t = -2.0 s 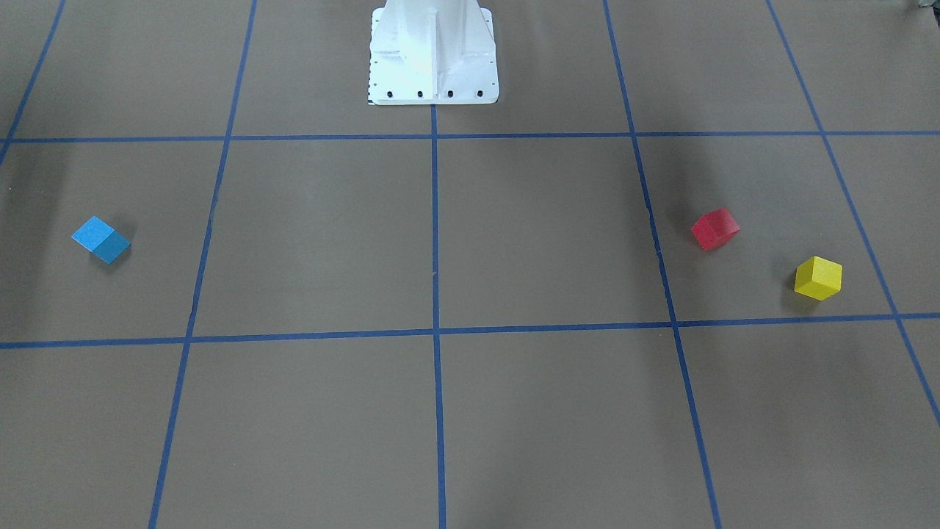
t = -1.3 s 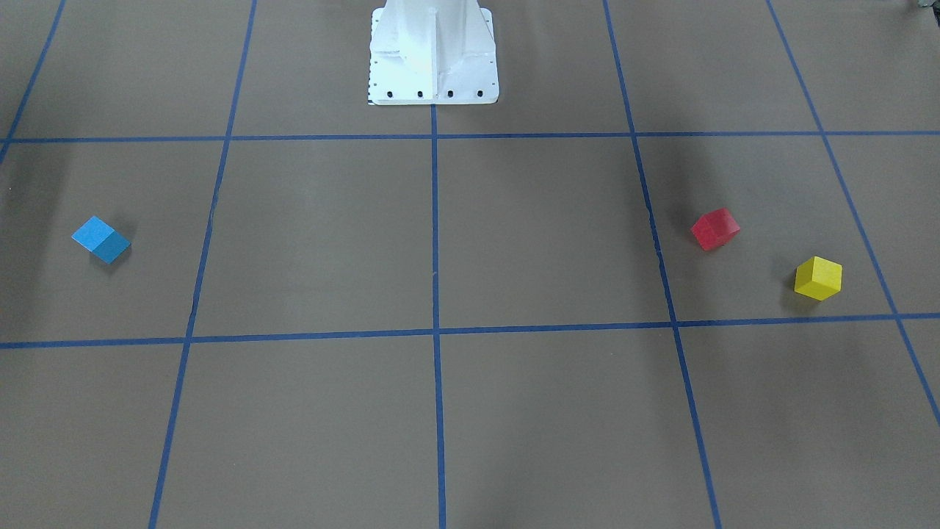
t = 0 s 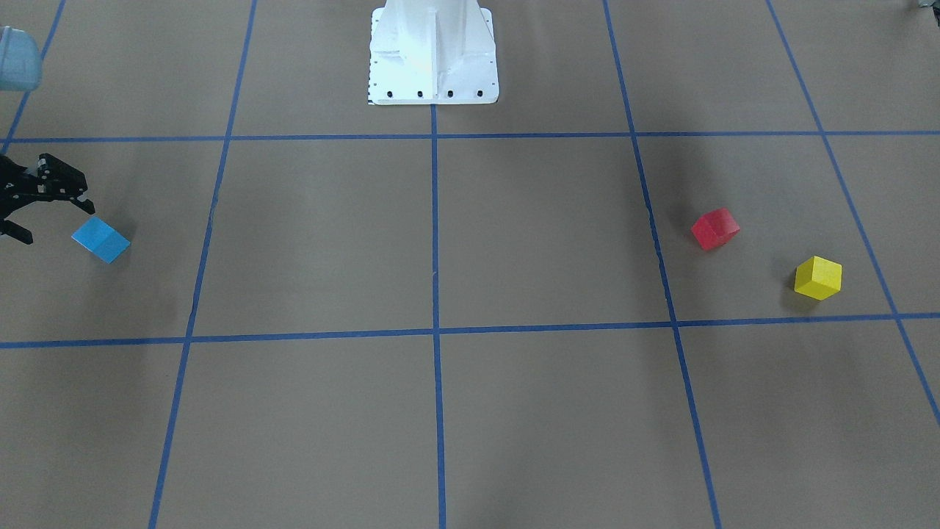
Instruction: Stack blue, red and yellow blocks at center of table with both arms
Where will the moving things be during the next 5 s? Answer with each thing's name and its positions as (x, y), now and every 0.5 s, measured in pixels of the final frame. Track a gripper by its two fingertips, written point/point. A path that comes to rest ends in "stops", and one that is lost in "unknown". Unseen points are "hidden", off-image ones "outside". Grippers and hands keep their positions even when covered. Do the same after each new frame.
blue block: (101, 240) (101, 240) (101, 240) (101, 240) (101, 240) (118, 242) (135, 244) (182, 249) (287, 259) (392, 269) (430, 269)
robot's right gripper: (97, 207)/(41, 233) (107, 202)/(56, 236) (132, 213)/(87, 247) (140, 229)/(95, 262) (134, 228)/(89, 260) (126, 235)/(100, 253) (126, 228)/(99, 245) (198, 241)/(165, 257) (368, 283)/(335, 287) (436, 279)/(405, 280) (451, 267)/(422, 268)

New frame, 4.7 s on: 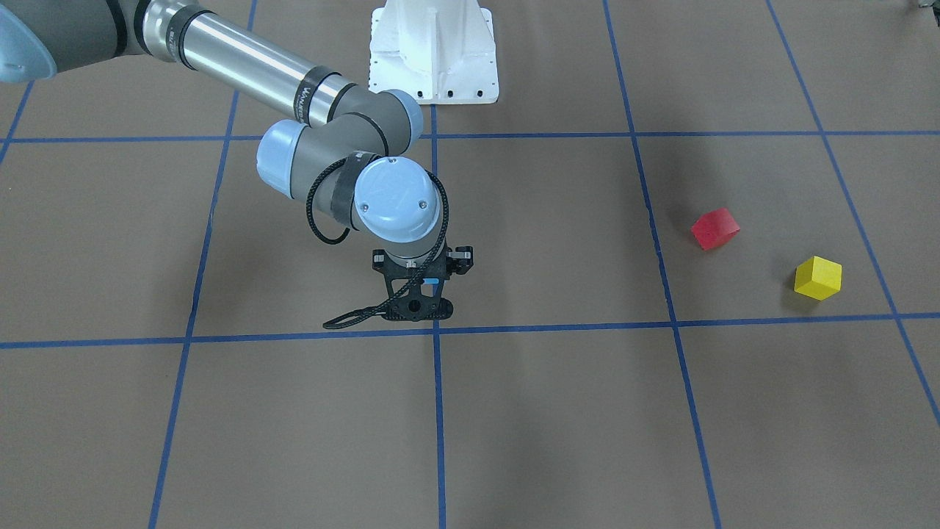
robot's left gripper: outside outside outside outside outside outside/(899, 205) (840, 197)/(788, 203) (797, 243)/(752, 254) (772, 262)/(727, 273) (752, 257)/(707, 268) (749, 236)/(705, 246)
robot's right gripper: (445, 273)/(415, 274) (452, 266)/(424, 268) (456, 265)/(427, 267) (454, 264)/(425, 266) (465, 258)/(414, 262) (419, 264)/(363, 268) (342, 282)/(283, 289) (330, 286)/(270, 294) (327, 287)/(268, 294) stops

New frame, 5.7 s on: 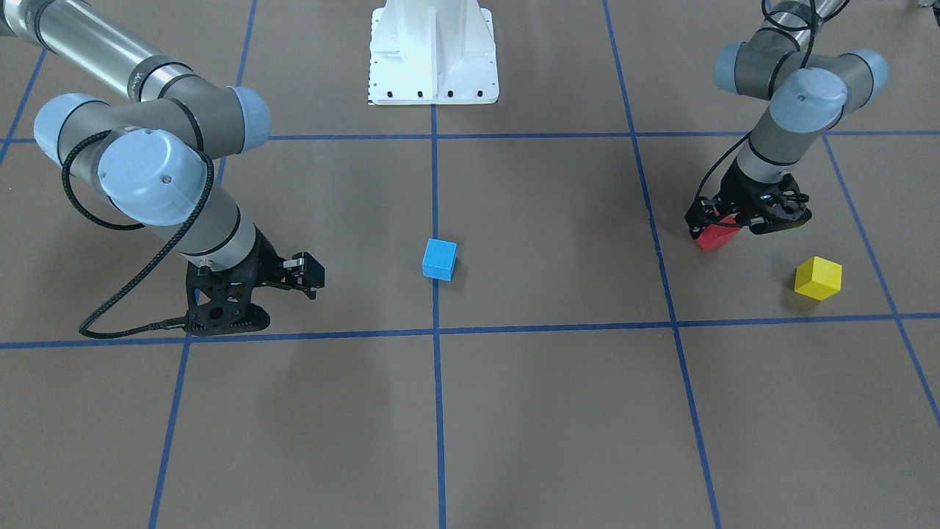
red block: (715, 229) (673, 213) (631, 196) (574, 199) (506, 214) (439, 230) (436, 236) (438, 242) stops
robot's left gripper: (735, 229)/(693, 237) (723, 220)/(698, 225) (679, 193)/(649, 197) (532, 194)/(499, 195) (460, 221)/(429, 217) (453, 236)/(424, 228) (452, 237)/(423, 229) (455, 243)/(425, 236) (456, 254)/(426, 248) (455, 255)/(426, 248) (462, 249)/(412, 240)
robot's right gripper: (313, 289)/(255, 295) (311, 291)/(252, 296) (271, 296)/(211, 304) (191, 314)/(126, 320) (125, 321)/(57, 325) (112, 317)/(46, 321) stops

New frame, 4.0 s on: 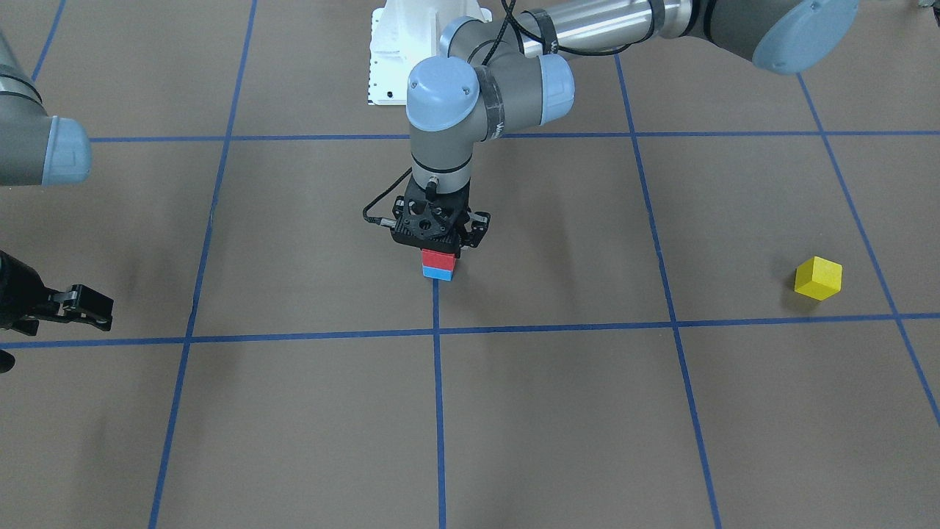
robot's left gripper: (456, 254)/(426, 248) (455, 255)/(426, 248) (462, 249)/(412, 240) (463, 240)/(407, 229) (604, 235)/(541, 223) (792, 284)/(731, 272) (861, 317)/(801, 304) (872, 316)/(814, 303) (875, 311)/(818, 299) (868, 313)/(813, 304) (852, 305)/(799, 296)

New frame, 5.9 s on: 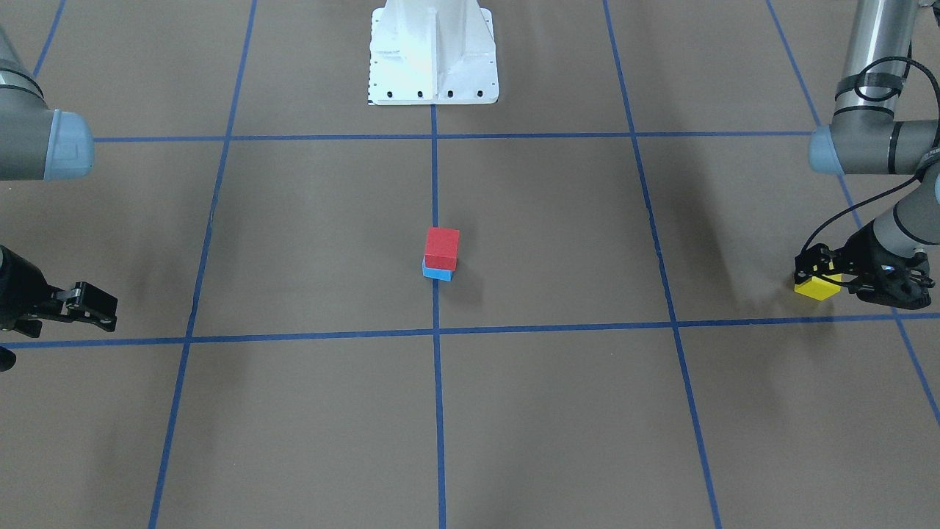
yellow block: (818, 278) (809, 268) (800, 258) (754, 249) (633, 243) (512, 237) (438, 233) stops
robot's left gripper: (846, 287)/(796, 277) (839, 283)/(797, 274) (820, 266)/(791, 260) (768, 244)/(733, 240) (572, 224)/(535, 222) (468, 216)/(432, 213) (452, 230)/(419, 227) (450, 228)/(417, 225) (452, 231)/(419, 228) stops
robot's right gripper: (116, 317)/(48, 323) (116, 315)/(48, 321) (116, 313)/(48, 318) (112, 311)/(43, 317) (93, 313)/(24, 318) stops

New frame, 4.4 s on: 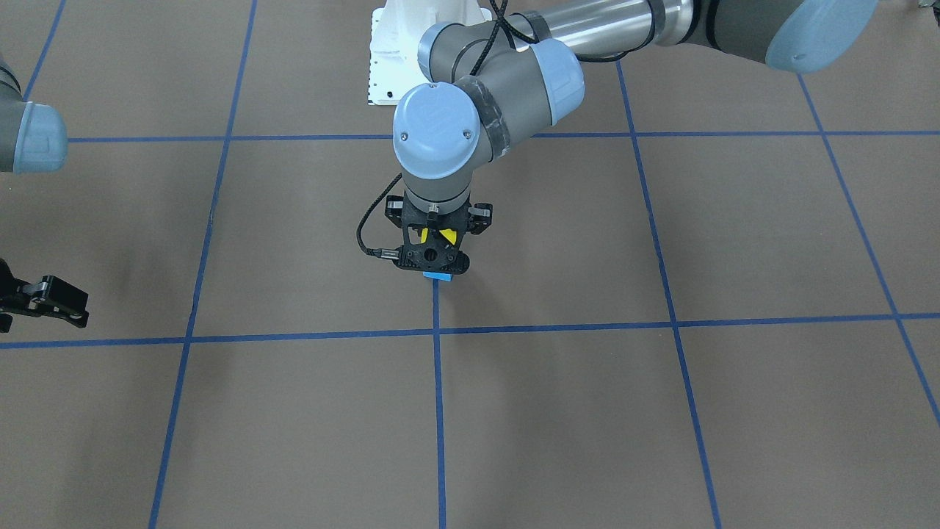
robot's left gripper: (459, 236)/(426, 232) (457, 234)/(425, 230) (463, 233)/(420, 228) (467, 225)/(408, 217) (596, 198)/(534, 186) (869, 220)/(802, 209) outside outside outside outside outside
robot's right gripper: (89, 314)/(20, 318) (88, 314)/(20, 318) (88, 314)/(20, 318) (85, 315)/(16, 319) (57, 314)/outside (18, 319)/outside outside outside outside outside outside

